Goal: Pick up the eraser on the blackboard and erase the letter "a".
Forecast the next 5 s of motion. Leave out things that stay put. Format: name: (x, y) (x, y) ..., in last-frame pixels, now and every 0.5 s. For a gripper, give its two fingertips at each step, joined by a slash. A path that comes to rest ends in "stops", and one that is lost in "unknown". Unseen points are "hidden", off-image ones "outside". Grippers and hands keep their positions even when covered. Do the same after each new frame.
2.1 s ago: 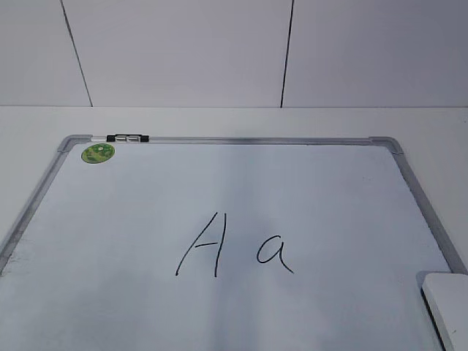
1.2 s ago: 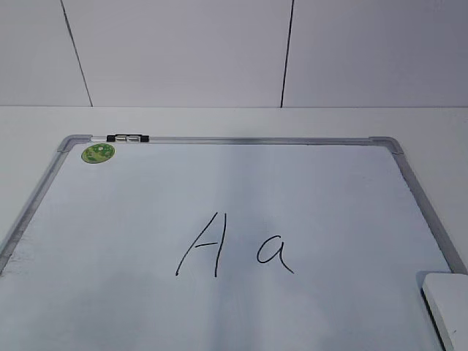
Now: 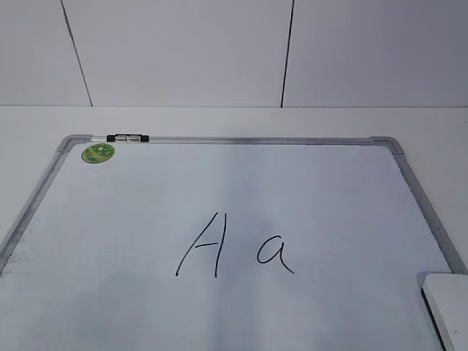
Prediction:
right gripper: outside outside outside outside outside outside (467, 290)/(467, 279) (456, 303)/(467, 289) (453, 310)/(467, 295) (451, 316)/(467, 301) (449, 320)/(467, 306)

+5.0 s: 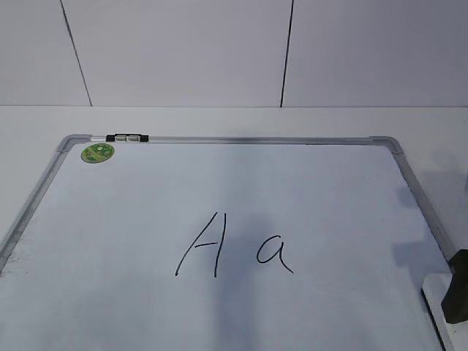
white rectangular eraser: (464, 326) (464, 326) (464, 326) (464, 326) (464, 326) (464, 326) (464, 326) (464, 326) (465, 324) (465, 322) (465, 316)
right gripper: (449, 321)/(467, 306) (447, 313)/(467, 298) (442, 322)/(467, 307) (442, 323)/(467, 309) (442, 324)/(467, 309) (441, 327)/(467, 313) (441, 331)/(467, 316) (440, 333)/(467, 318) (441, 330)/(467, 315) (441, 327)/(467, 312) (440, 320)/(467, 306)

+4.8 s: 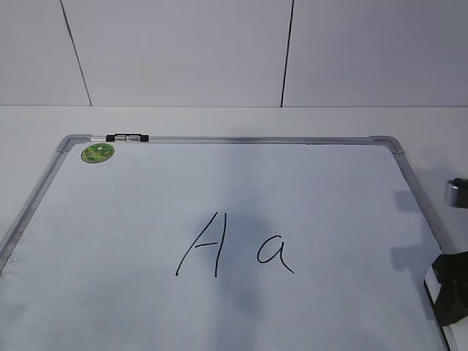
white rectangular eraser: (466, 320) (465, 309) stops
left gripper: outside outside outside outside (0, 222)/(0, 220) (10, 226)/(16, 224) (11, 230)/(17, 228) (11, 233)/(18, 232) stops
right gripper: (441, 325)/(467, 311) (439, 312)/(467, 299) (437, 306)/(467, 293) (437, 306)/(467, 293) (438, 307)/(467, 294) stops

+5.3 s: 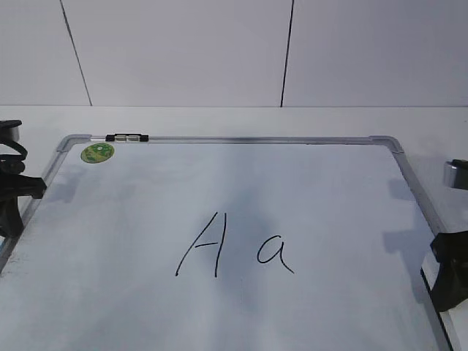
white rectangular eraser: (464, 308) (444, 306) (384, 242) (359, 232) (340, 237) (320, 243) (308, 250) (305, 256) (295, 261) (286, 268) (287, 267)
right gripper: (438, 310)/(467, 297) (418, 308)/(467, 293) (353, 239)/(411, 227) (329, 228)/(386, 215) (310, 235)/(365, 219) (291, 242)/(344, 224) (280, 251)/(331, 231) (278, 259)/(327, 238) (268, 262)/(318, 241) (259, 270)/(309, 247) (260, 268)/(310, 246)

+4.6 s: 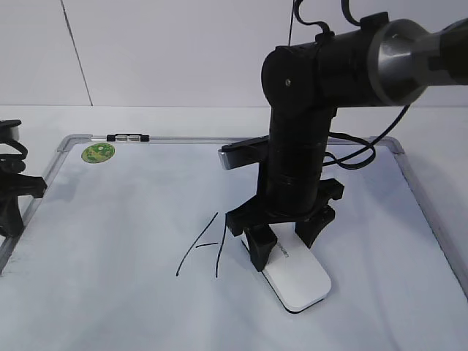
white rectangular eraser: (286, 268) (287, 266) (303, 254) (296, 257) (289, 260) (294, 254) (298, 248) (311, 213) (326, 184) (357, 170) (401, 174)
right gripper: (259, 270)/(309, 247) (261, 268)/(311, 245) (276, 254)/(325, 237) (270, 259)/(319, 236) (262, 263)/(312, 241) (267, 255)/(317, 237) (271, 248)/(322, 234) (284, 210)/(334, 198) (299, 181)/(350, 170) (329, 166)/(382, 157) (372, 170)/(427, 164)

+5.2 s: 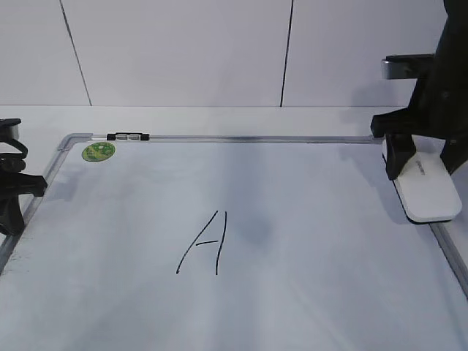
white rectangular eraser: (422, 183) (430, 219) (425, 227) (424, 219) (424, 211) (422, 210) (421, 208) (419, 210) (417, 214) (415, 217) (414, 218)
right gripper: (391, 179)/(449, 173) (398, 214)/(458, 208) (393, 223)/(452, 218) (394, 214)/(452, 211) (394, 205)/(451, 204) (393, 203)/(449, 202) (391, 201)/(447, 201) (390, 202)/(446, 202) (389, 203)/(444, 204) (388, 204)/(442, 206) (382, 178)/(435, 181)

